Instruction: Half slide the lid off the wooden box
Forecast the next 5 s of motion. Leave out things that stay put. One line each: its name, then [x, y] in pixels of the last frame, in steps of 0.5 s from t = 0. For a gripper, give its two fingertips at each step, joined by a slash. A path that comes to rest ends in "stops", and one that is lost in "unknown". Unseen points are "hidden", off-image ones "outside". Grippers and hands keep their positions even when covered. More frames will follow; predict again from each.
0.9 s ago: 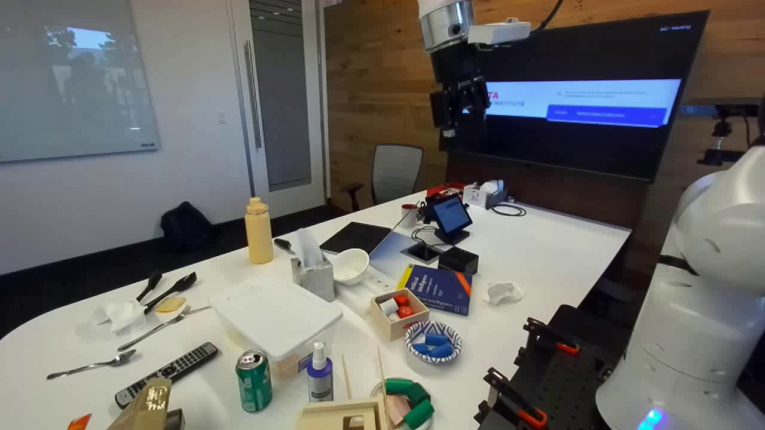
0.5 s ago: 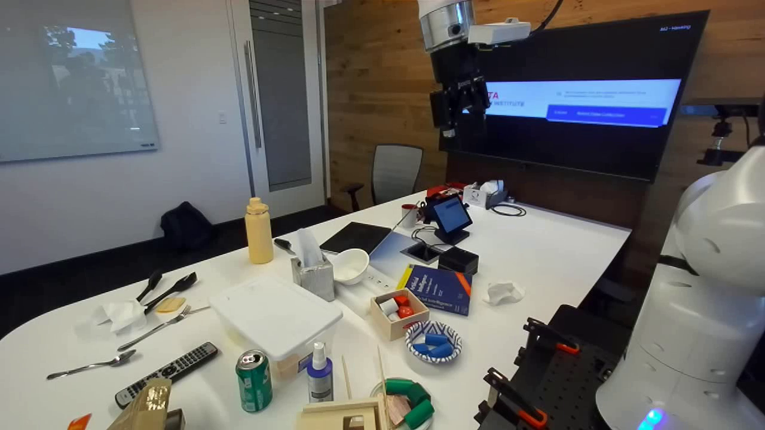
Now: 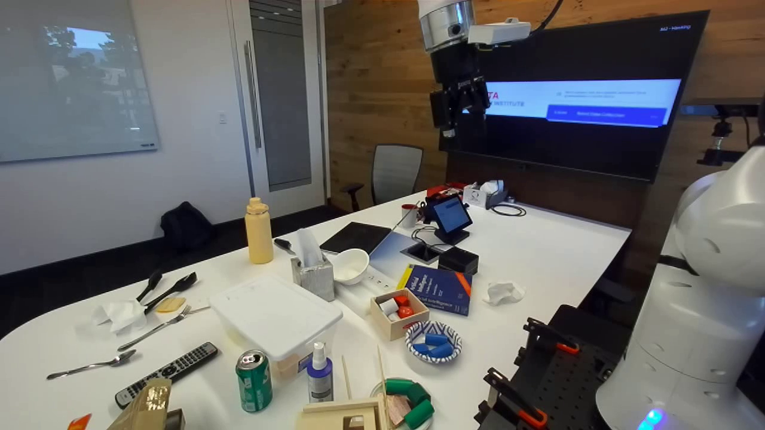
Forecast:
wooden box lid with shape cutouts: [338, 422] [338, 422] [338, 422] [338, 422] [338, 422] [338, 422] [338, 422] [337, 422] [333, 423] [326, 423] [314, 425]
gripper: [477, 136]/[455, 149] [428, 172]/[407, 186] [390, 279]/[372, 313] [382, 355]/[365, 407] [380, 389]/outside [362, 410]/outside [359, 429]/outside outside outside outside [321, 428]/outside

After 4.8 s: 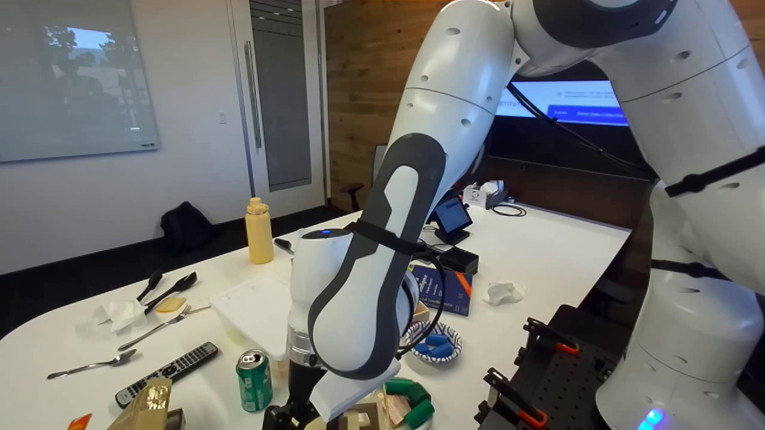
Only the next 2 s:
wooden box lid with shape cutouts: [320, 424] [305, 426] [293, 428] stops
gripper: outside [310, 429]/outside outside [299, 412]/outside [316, 333]/[271, 370]

